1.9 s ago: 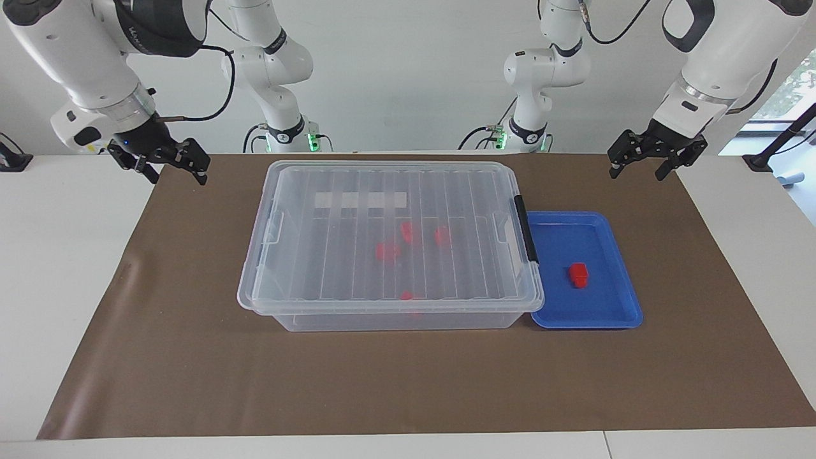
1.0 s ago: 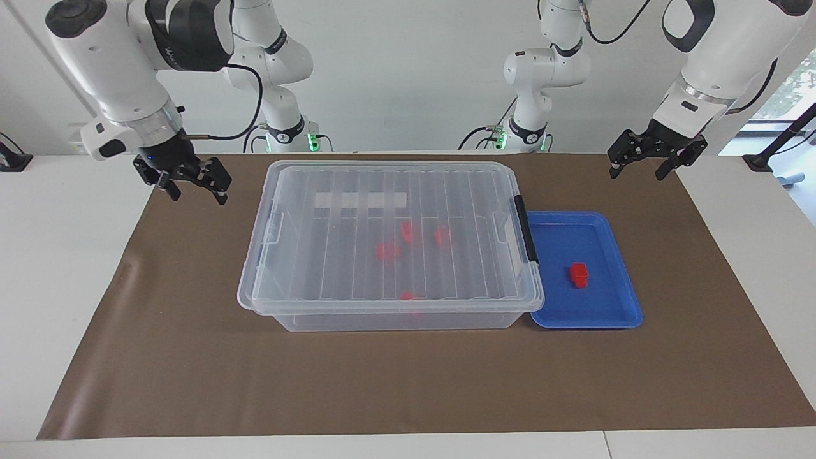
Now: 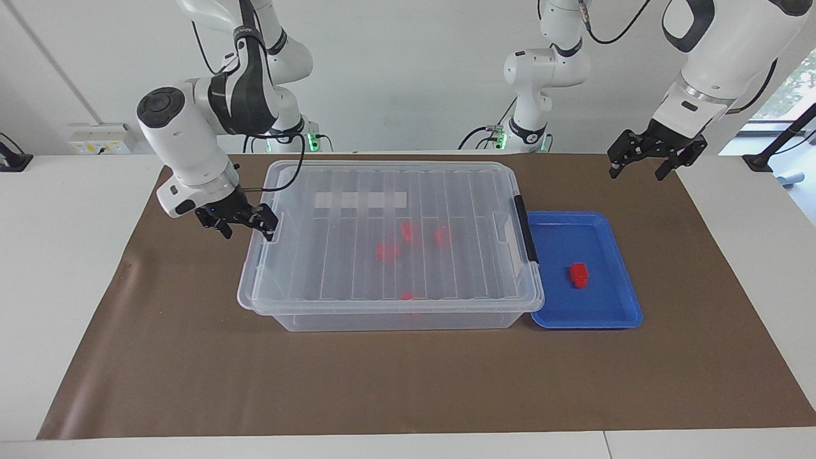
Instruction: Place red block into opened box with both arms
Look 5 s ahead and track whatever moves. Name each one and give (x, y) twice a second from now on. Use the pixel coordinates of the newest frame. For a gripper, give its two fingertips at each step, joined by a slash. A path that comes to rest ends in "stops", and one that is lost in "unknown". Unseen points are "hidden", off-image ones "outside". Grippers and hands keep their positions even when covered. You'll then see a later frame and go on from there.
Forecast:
clear plastic lid: (389, 236) (381, 236) (353, 236) (329, 235) (305, 235) (292, 235) stops
robot's left gripper: (618, 174)/(661, 175) (618, 174)/(661, 175) (618, 174)/(661, 175) (618, 174)/(661, 175) (619, 189)/(662, 190) (599, 224)/(640, 227) (576, 256)/(613, 259) (567, 272)/(603, 275) (563, 279)/(597, 281) (564, 272)/(599, 275) (563, 269)/(597, 272)
robot's right gripper: (231, 236)/(269, 238) (216, 236)/(255, 237) (187, 238)/(227, 236) (163, 238)/(204, 235) (139, 235)/(181, 232) (128, 233)/(170, 229) (124, 232)/(166, 228) (125, 226)/(170, 221) (142, 215)/(188, 213) (144, 214)/(190, 212) (152, 209)/(198, 207)

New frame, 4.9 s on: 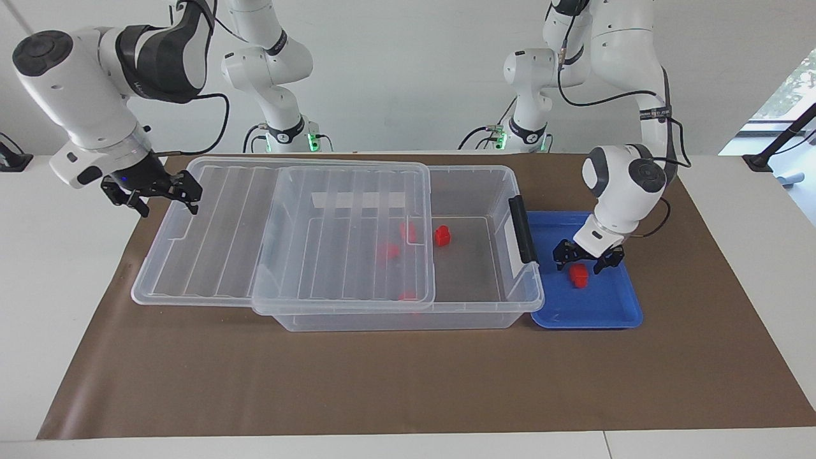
red block: (579, 274) (579, 274) (579, 274) (597, 252) (598, 226) (529, 215) (478, 243) (470, 266) (465, 279) stops
robot's left gripper: (563, 269)/(597, 272) (563, 270)/(596, 273) (572, 273)/(584, 274) (590, 249)/(604, 250) (598, 219)/(613, 220) (519, 210)/(533, 210) (471, 239)/(484, 238) (462, 265)/(474, 264) (458, 279)/(472, 277) (452, 270)/(487, 267) (483, 223)/(521, 219)
robot's right gripper: (147, 213)/(193, 210) (164, 190)/(209, 189) (181, 183)/(227, 182) stops

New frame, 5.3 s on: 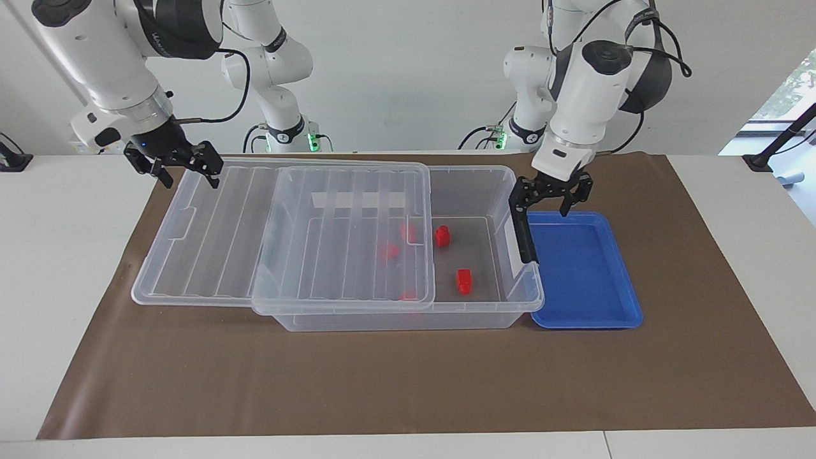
clear plastic lid: (289, 235) (289, 235) (289, 235) (289, 235) (309, 235) (345, 236) (372, 236) (389, 236) stops
robot's left gripper: (525, 217)/(564, 213) (583, 209)/(623, 207) (607, 191)/(649, 190) stops
robot's right gripper: (170, 184)/(214, 185) (155, 206)/(162, 206) (143, 216)/(144, 216) (152, 226)/(153, 226) (174, 230)/(174, 230) (210, 234)/(210, 234) (236, 234)/(237, 234) (250, 233)/(251, 233) (256, 233)/(257, 233) (244, 214)/(245, 214) (211, 177)/(230, 181)

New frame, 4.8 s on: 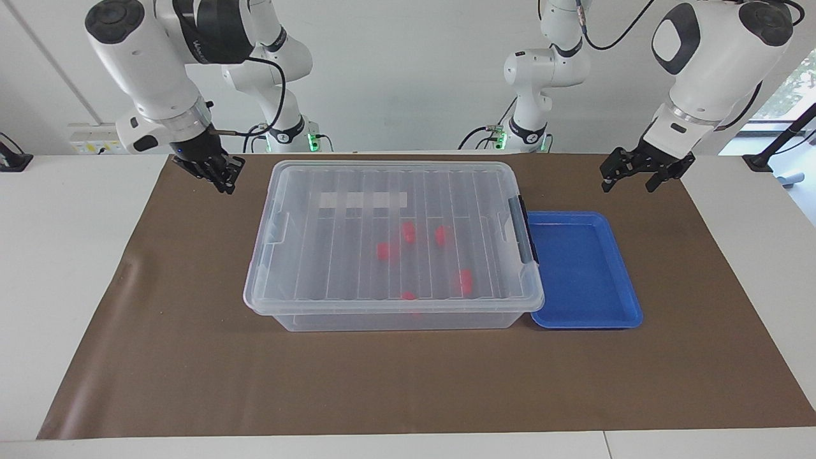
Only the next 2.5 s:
robot's right gripper: (225, 190)/(231, 191) (192, 171)/(229, 178) (172, 177)/(214, 182) (151, 176)/(195, 178) stops

